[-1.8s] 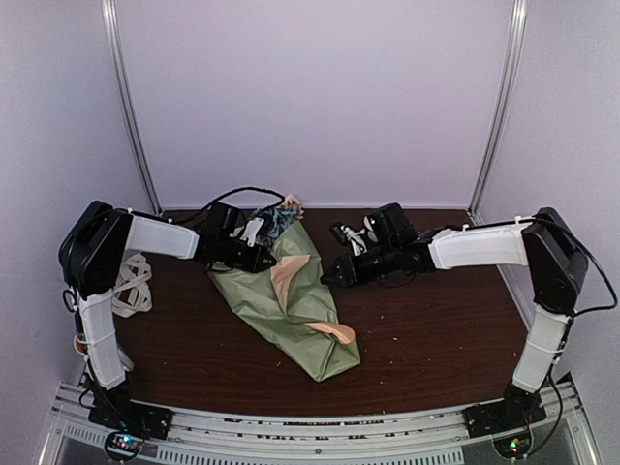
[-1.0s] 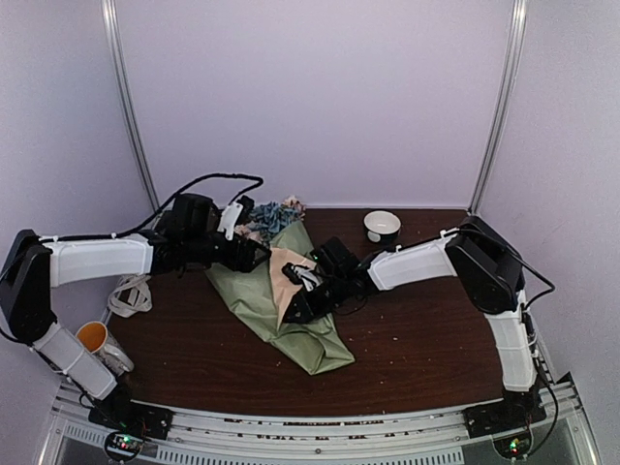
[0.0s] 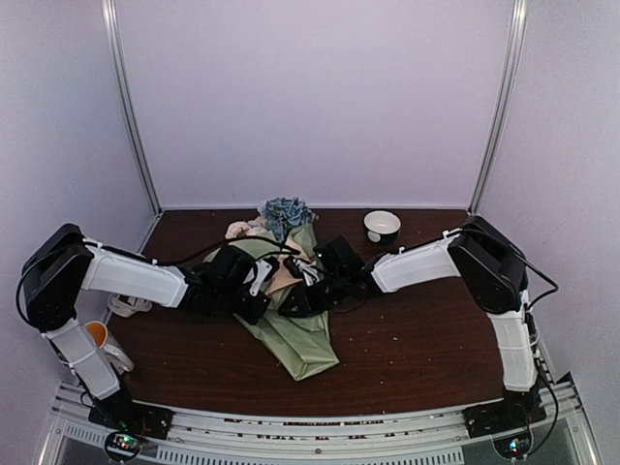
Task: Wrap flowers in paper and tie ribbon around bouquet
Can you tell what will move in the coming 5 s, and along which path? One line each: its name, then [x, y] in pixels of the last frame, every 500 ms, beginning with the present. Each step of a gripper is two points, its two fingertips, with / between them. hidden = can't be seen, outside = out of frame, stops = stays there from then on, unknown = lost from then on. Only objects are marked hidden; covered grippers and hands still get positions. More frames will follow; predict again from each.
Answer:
flower bouquet in green paper: [276, 287] [270, 288] [269, 287] [269, 287] [266, 286] [263, 284] [260, 283] [259, 283] [259, 284] [259, 283] [274, 279]
robot's left gripper: [266, 304]/[266, 304] [257, 310]/[257, 310] [253, 276]/[267, 279] [243, 266]/[243, 266] [239, 272]/[239, 272] [223, 270]/[223, 270] [225, 276]/[225, 276] [225, 275]/[225, 275] [190, 282]/[217, 273] [214, 285]/[221, 281] [234, 278]/[234, 278]
robot's right gripper: [280, 312]/[286, 311] [288, 350]/[293, 344] [280, 357]/[284, 349] [283, 358]/[287, 349] [259, 363]/[261, 355] [267, 364]/[269, 357] [259, 367]/[262, 354] [264, 353]/[270, 342] [265, 361]/[270, 350] [266, 361]/[270, 350] [305, 301]/[317, 290]

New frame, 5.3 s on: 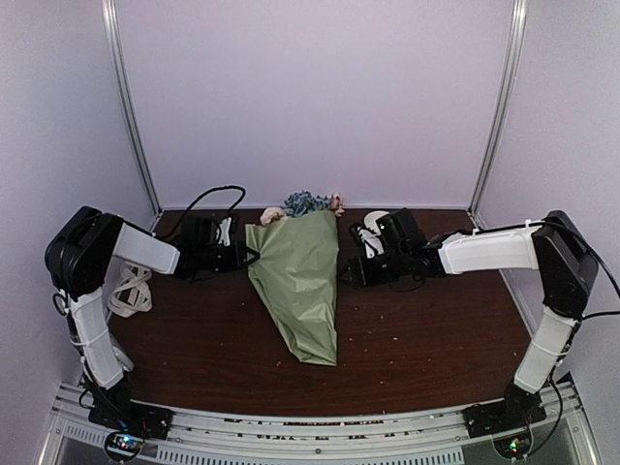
robot's left gripper: [258, 257]/[258, 257] [258, 270]/[258, 270] [246, 277]/[262, 272] [264, 278]/[267, 276] [266, 276]/[266, 276] [265, 277]/[265, 277] stops
robot's right gripper: [337, 279]/[351, 277] [287, 309]/[297, 300] [283, 346]/[289, 334] [281, 349]/[288, 336] [288, 341]/[295, 328] [312, 357]/[320, 346] [323, 343]/[330, 332] [333, 327]/[344, 317] [335, 285]/[357, 289] [318, 278]/[331, 286] [321, 281]/[323, 283]

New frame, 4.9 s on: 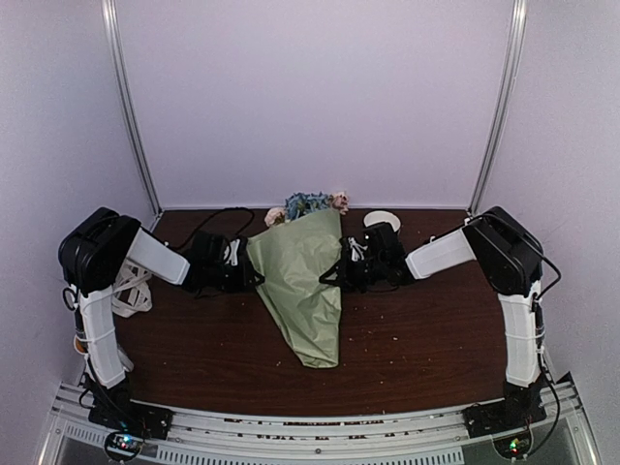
white ribbon: [132, 286] [132, 286] [132, 286] [132, 287] [157, 269] [191, 269] [228, 312] [257, 332] [266, 334] stops
robot's left gripper: [263, 280]/[263, 280] [244, 267]/[263, 264] [152, 278]/[181, 271] [143, 297]/[165, 295] [168, 297]/[168, 297] [156, 125]/[156, 125] [251, 260]/[251, 260] [323, 289]/[320, 331] [312, 310]/[308, 340] [230, 262]/[257, 271] [249, 280]/[269, 276]

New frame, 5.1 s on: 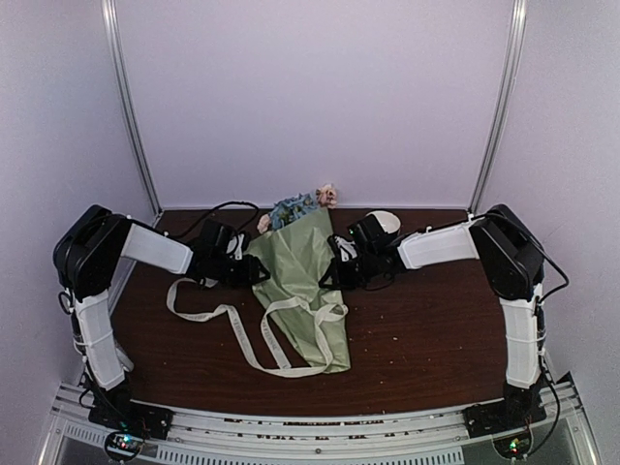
white ribbon: [269, 332] [270, 333] [270, 333] [272, 337] [277, 347] [283, 356] [295, 359] [307, 361] [320, 363] stops
robot's left gripper: [258, 280]/[270, 276] [265, 277]/[265, 277] [264, 277]/[264, 277] [264, 278]/[264, 278] [265, 271]/[265, 271] [264, 266]/[264, 266] [265, 254]/[265, 254] [266, 256]/[266, 256] [267, 257]/[267, 257] [265, 261]/[265, 261] [262, 269]/[262, 269]
robot's right gripper: [321, 286]/[323, 286] [326, 284]/[339, 283] [302, 296]/[315, 287] [306, 312]/[308, 311] [300, 382]/[301, 381] [386, 379]/[386, 379] [421, 381]/[421, 381] [442, 373]/[442, 373] [420, 350]/[420, 350] [429, 283]/[449, 283] [340, 294]/[356, 299]

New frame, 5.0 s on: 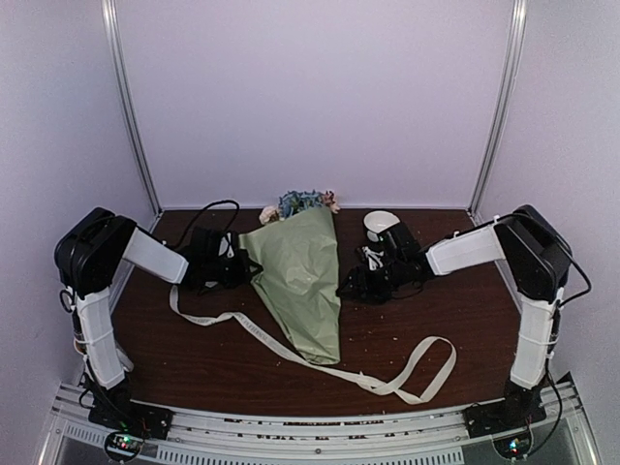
flower bouquet in green paper: [298, 270] [294, 272] [293, 275] [291, 303] [291, 311] [291, 311] [294, 307] [295, 307] [295, 307] [294, 307] [290, 308]
white ribbon: [318, 360] [318, 362] [318, 362] [318, 362] [318, 362] [316, 363] [319, 318] [300, 316] [301, 322] [306, 326] [306, 326]
robot's left gripper: [261, 269]/[261, 269] [259, 273]/[259, 273] [258, 270]/[258, 270] [251, 307]/[251, 307] [251, 309]/[251, 309] [251, 309]/[251, 309] [256, 304]/[256, 304] [258, 303]/[258, 303] [258, 303]/[258, 303] [258, 303]/[258, 303] [245, 294]/[263, 292]
robot's right gripper: [338, 293]/[353, 299] [312, 299]/[315, 301] [312, 300]/[313, 300] [330, 353]/[341, 353] [400, 380]/[417, 370] [405, 407]/[408, 405] [394, 283]/[394, 283] [393, 296]/[393, 296] [374, 349]/[384, 337] [299, 288]/[310, 282] [278, 308]/[290, 305]

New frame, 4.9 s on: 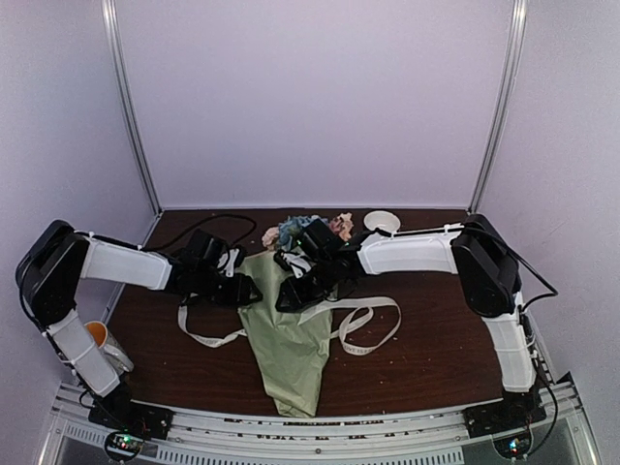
white ribbon: [306, 326] [306, 326] [306, 326] [306, 326] [306, 326] [306, 326] [303, 308] [311, 320] stops
robot's left gripper: [248, 298]/[262, 297] [189, 279]/[219, 272] [197, 305]/[197, 305] [170, 205]/[170, 205] [183, 294]/[207, 301] [204, 298]/[205, 298] [204, 218]/[204, 218] [284, 253]/[284, 253] [279, 291]/[279, 291] stops
robot's right gripper: [279, 308]/[290, 305] [277, 309]/[288, 307] [277, 310]/[288, 308] [276, 310]/[286, 309] [276, 312]/[287, 310] [276, 312]/[286, 310] [276, 313]/[286, 311] [273, 313]/[283, 311] [282, 307]/[293, 306] [389, 294]/[409, 293] [398, 310]/[398, 310]

